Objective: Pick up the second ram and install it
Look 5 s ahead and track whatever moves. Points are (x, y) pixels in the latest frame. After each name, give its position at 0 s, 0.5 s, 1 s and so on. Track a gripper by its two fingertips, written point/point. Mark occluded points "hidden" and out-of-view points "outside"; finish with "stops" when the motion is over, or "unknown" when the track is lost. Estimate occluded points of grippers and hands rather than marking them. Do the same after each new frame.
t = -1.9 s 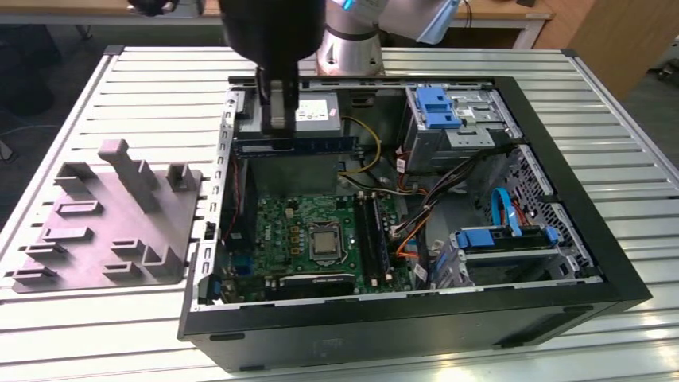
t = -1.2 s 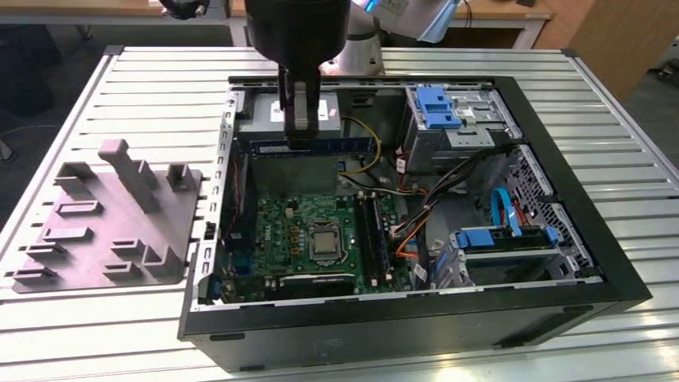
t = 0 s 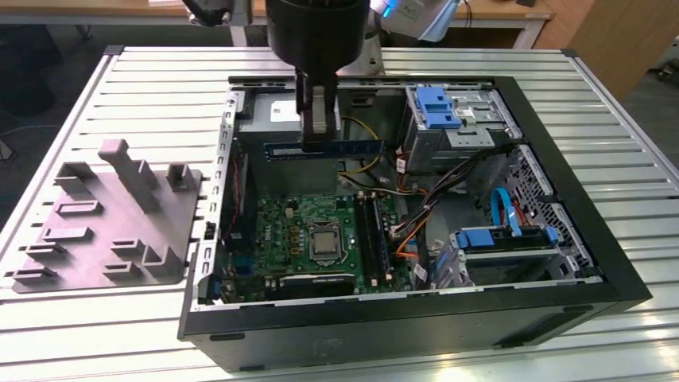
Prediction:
blue RAM stick: (324, 151) (331, 154) (337, 158) (341, 163) (344, 166) (346, 168) stops
gripper: (316, 156)/(317, 159) (324, 160)/(324, 162) (329, 165)/(329, 167) (334, 170)/(334, 172) (337, 173)/(337, 175) stops

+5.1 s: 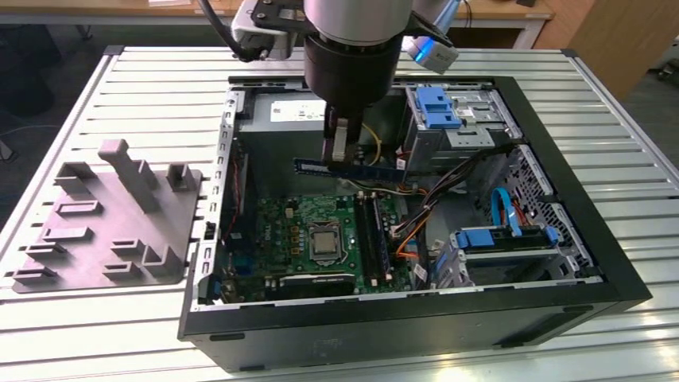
blue RAM stick: (350, 171) (351, 172) (352, 174) (353, 176) (354, 178) (355, 180) (357, 183) (357, 185) stops

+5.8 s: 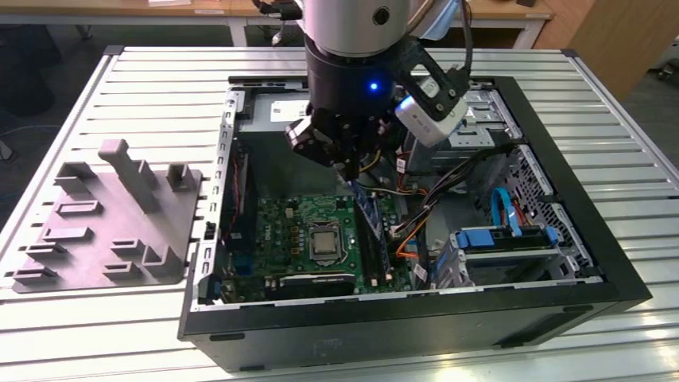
blue RAM stick: (358, 192) (356, 193) (355, 194) (355, 195) (355, 195) (360, 195) (365, 195) (369, 195) stops
gripper: (353, 182)/(350, 183) (353, 183)/(351, 184) (354, 184)/(351, 185) (355, 185)/(352, 185) (355, 185)/(352, 185) (360, 185)/(357, 185) (366, 184)/(363, 184) stops

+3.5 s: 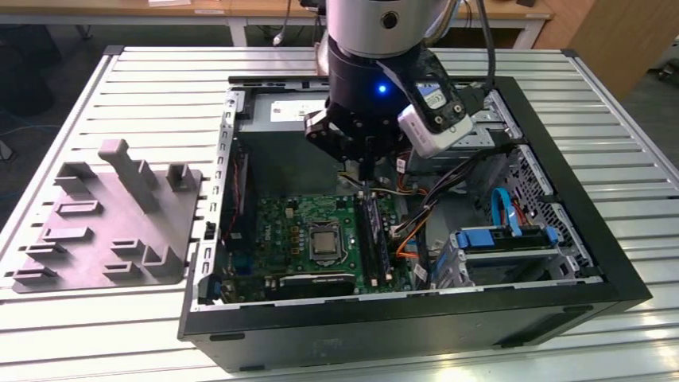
blue RAM stick: (369, 195) (370, 196) (370, 198) (371, 199) (371, 200) (371, 202) (370, 203) (370, 206) (369, 208) (368, 212) (368, 215)
gripper: (369, 182)/(366, 182) (370, 182)/(367, 183) (371, 185)/(368, 185) (371, 185)/(368, 185) (371, 185)/(368, 186) (371, 187)/(368, 187) (370, 189)/(368, 189) (370, 192)/(367, 192) (369, 195)/(367, 195) (369, 199)/(366, 199) (368, 203)/(366, 203)

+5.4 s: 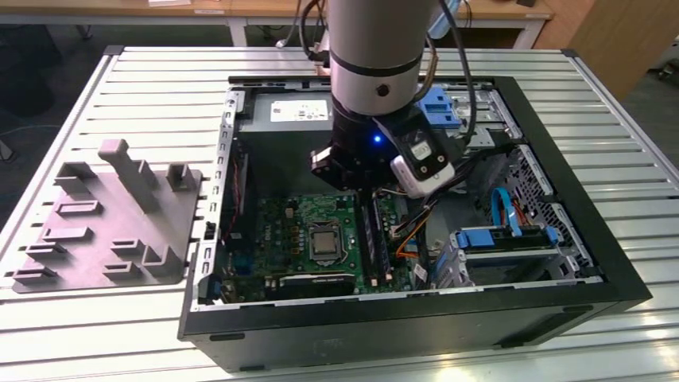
blue RAM stick: (367, 218) (368, 220) (370, 221) (372, 223) (374, 225) (375, 226) (373, 227) (373, 228) stops
gripper: (368, 206)/(365, 206) (368, 209)/(366, 209) (371, 211)/(368, 211) (373, 212)/(370, 212) (374, 215)/(372, 215) (374, 215)/(372, 216) (374, 216)/(372, 216) stops

